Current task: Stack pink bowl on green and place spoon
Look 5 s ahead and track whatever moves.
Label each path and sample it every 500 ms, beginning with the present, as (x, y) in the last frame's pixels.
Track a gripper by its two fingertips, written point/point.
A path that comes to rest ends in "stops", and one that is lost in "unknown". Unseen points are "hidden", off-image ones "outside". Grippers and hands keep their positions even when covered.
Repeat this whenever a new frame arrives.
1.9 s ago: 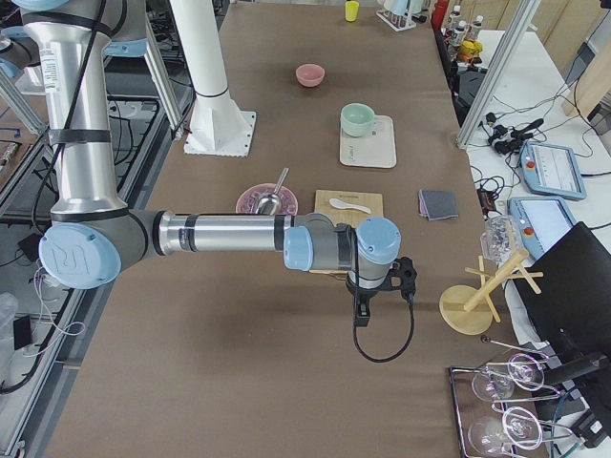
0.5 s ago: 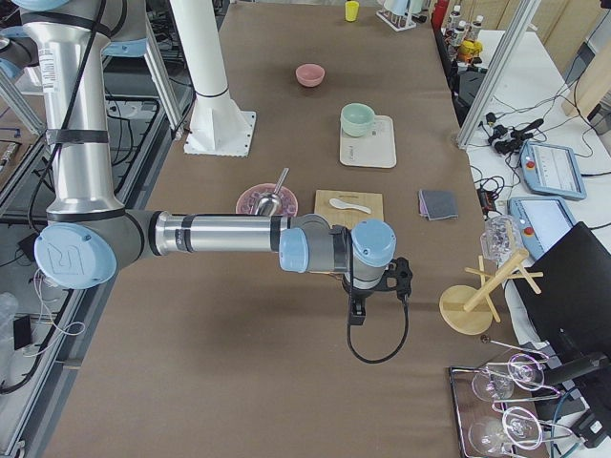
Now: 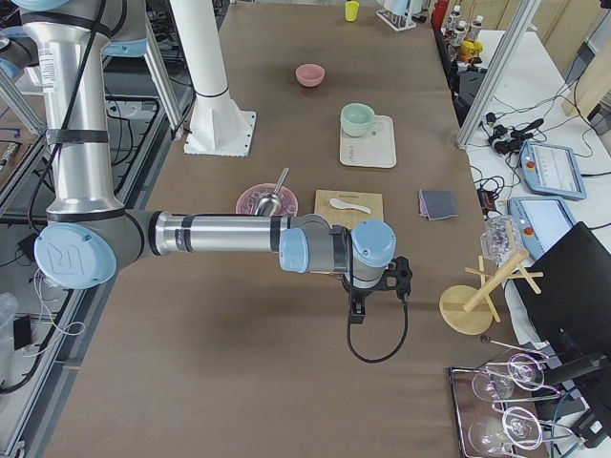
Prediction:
robot's left gripper: outside/(343, 3) outside/(343, 3) outside/(343, 3) outside/(344, 3) outside/(343, 3) outside/(343, 3) outside/(345, 2) outside/(351, 1) outside/(352, 1) (354, 2)/(353, 9) (350, 14)/(350, 21)

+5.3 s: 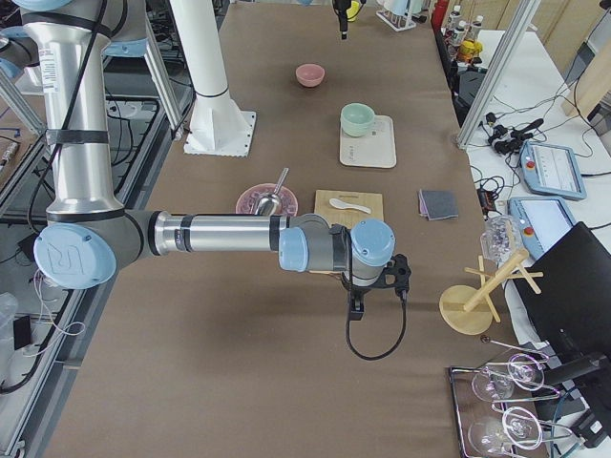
small pink bowl: (310, 74) (310, 74) (310, 74) (310, 74) (312, 68) (315, 59) (330, 48) (349, 43) (361, 47) (372, 50) (371, 52)
robot's left gripper: (339, 32)/(340, 40) (321, 44)/(322, 50) (308, 59)/(310, 66) (306, 64)/(308, 69) (307, 68)/(307, 70) (304, 64)/(304, 64) (319, 42)/(319, 42) (345, 34)/(345, 35) (359, 39)/(360, 39) (360, 45)/(360, 45) (359, 46)/(360, 46)
robot's right gripper: (352, 277)/(352, 311) (351, 277)/(352, 311) (349, 277)/(350, 311) (348, 276)/(349, 309) (348, 275)/(350, 308) (355, 257)/(357, 289) (358, 200)/(357, 226) (356, 187)/(354, 208) (357, 192)/(356, 212) (354, 196)/(353, 215) (353, 205)/(352, 214)

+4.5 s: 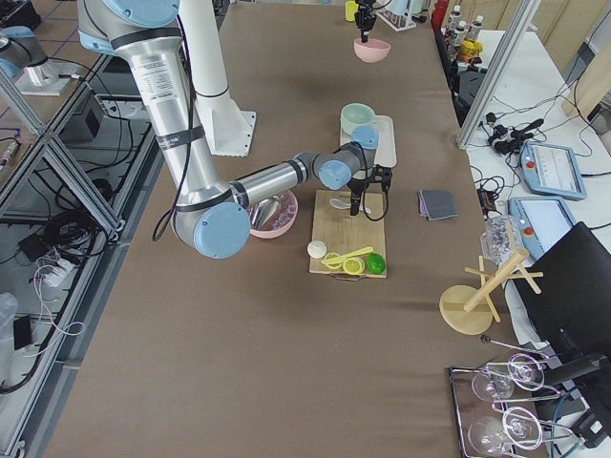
small pink bowl: (372, 51) (371, 52) (369, 54) (367, 70) (364, 86) (363, 95) (363, 100) (363, 105) (361, 107) stops
white spoon: (347, 205) (348, 206) (349, 205) (355, 191) (361, 177) (363, 170) (364, 166) stops
robot's left gripper: (360, 45)/(360, 45) (359, 46)/(360, 46) (358, 47)/(359, 47) (357, 50)/(357, 50) (352, 81)/(353, 81) (354, 95)/(355, 95) (354, 99)/(355, 99) (354, 101)/(354, 101) stops
robot's right gripper: (354, 196)/(353, 215) (353, 205)/(352, 214) (356, 206)/(355, 210) (366, 193)/(365, 196) (370, 175)/(369, 179) (370, 170)/(370, 173) (371, 166)/(371, 170) stops

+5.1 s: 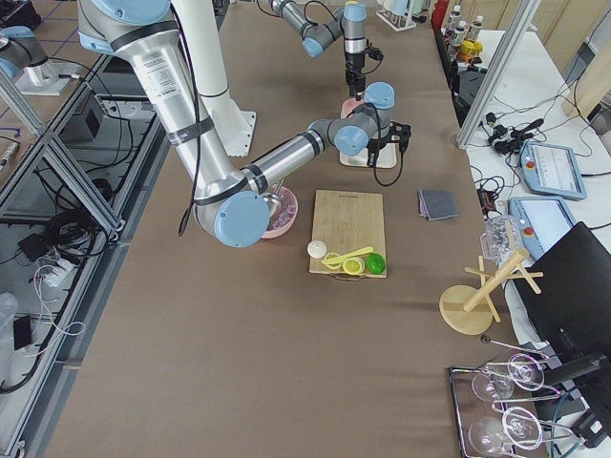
white spoon: (365, 161) (365, 139) (366, 117) (366, 102) (365, 108) (365, 113) hidden hidden (372, 117) stops
robot's left gripper: (349, 99)/(355, 102) (359, 69)/(368, 72) (357, 39)/(362, 44) (355, 36)/(360, 42) (355, 37)/(360, 42) (357, 36)/(362, 42) (361, 33)/(365, 39) (361, 34)/(365, 40) (364, 19)/(366, 26) outside outside
robot's right gripper: (373, 162)/(372, 166) (378, 131)/(377, 135) (376, 101)/(375, 105) (372, 101)/(371, 105) (372, 102)/(371, 106) (373, 92)/(368, 111) (379, 123)/(376, 143) (380, 185)/(387, 205) (362, 244)/(371, 272) (330, 284)/(334, 315) (320, 293)/(322, 327)

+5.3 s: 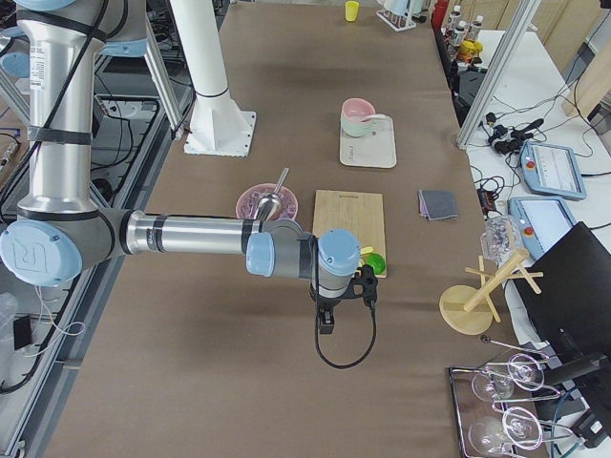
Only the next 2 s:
robot's right gripper: (325, 288)/(326, 322) (332, 281)/(331, 314) stops

